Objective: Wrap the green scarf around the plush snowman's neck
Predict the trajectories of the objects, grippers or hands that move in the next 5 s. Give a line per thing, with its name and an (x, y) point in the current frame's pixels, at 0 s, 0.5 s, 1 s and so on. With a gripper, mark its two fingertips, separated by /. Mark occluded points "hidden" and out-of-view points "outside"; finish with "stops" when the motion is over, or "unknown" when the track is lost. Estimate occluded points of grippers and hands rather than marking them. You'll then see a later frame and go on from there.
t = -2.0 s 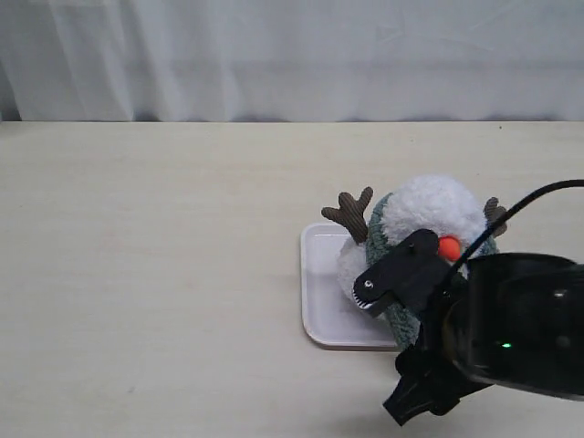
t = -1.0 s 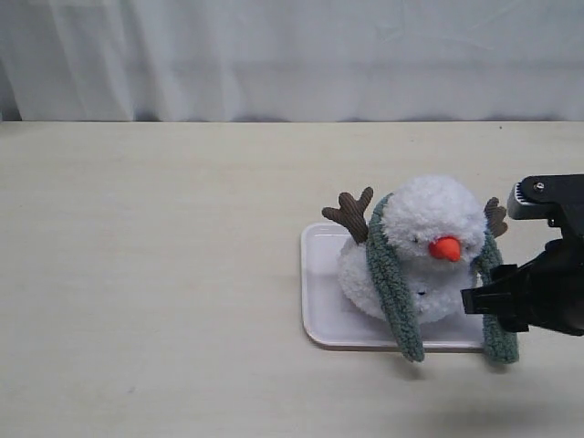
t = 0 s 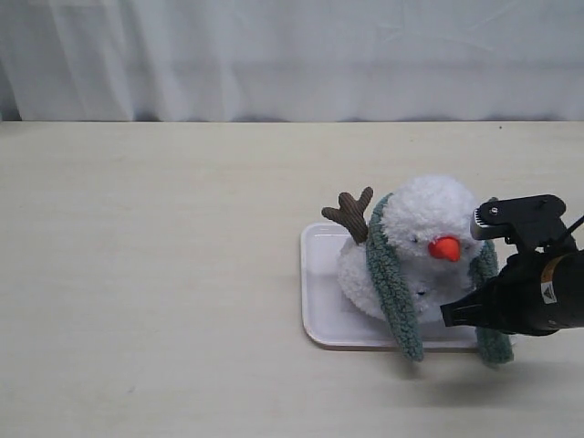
green knitted scarf: (431, 283) (429, 271) (422, 290) (422, 288) (422, 286) (422, 286) (422, 286) (422, 286) (422, 286) (424, 285) (426, 280)
robot's right gripper: (484, 310)/(488, 310) (493, 269)/(497, 269) (463, 325)/(467, 325) (443, 316)/(485, 321) (445, 271)/(504, 268) (438, 261)/(500, 246) (409, 227)/(469, 211) (398, 293)/(454, 272) (378, 356)/(427, 334) (373, 351)/(413, 334) (381, 347)/(385, 346)

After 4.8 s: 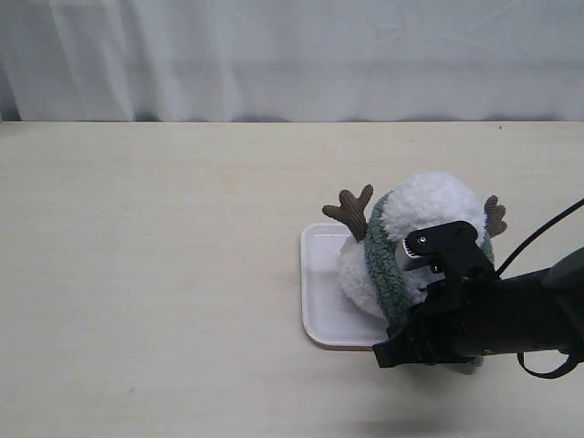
green knitted scarf: (425, 283) (427, 277) (429, 270) (428, 270) (426, 277) (425, 279) (424, 280) (431, 281) (438, 282) stops
white plush snowman: (415, 246) (415, 249) (415, 251) (415, 253) (415, 253) (415, 254) (415, 255) stops
robot's right gripper: (389, 341)/(400, 337) (374, 314)/(377, 312) (394, 276)/(398, 274) (382, 281)/(385, 279) (383, 329)/(386, 327) (378, 329)/(381, 327) (380, 347)/(383, 345) (419, 370)/(422, 368) (453, 362)/(456, 360) (461, 354)/(465, 352) (442, 352)/(482, 333)

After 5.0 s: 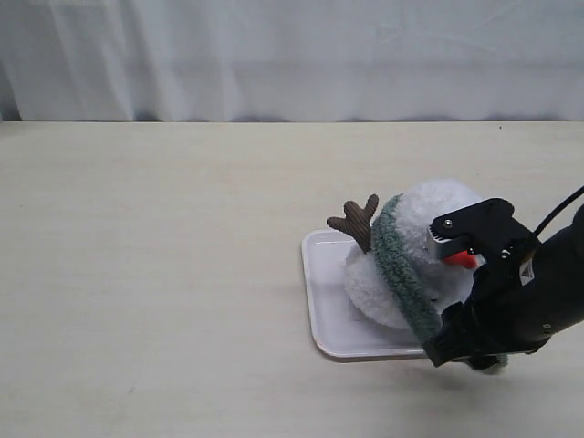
robot's right gripper: (442, 352)/(482, 333) (475, 326)/(528, 306) (483, 314)/(525, 302) (494, 307)/(498, 306) (493, 256)/(497, 255) outside outside stops

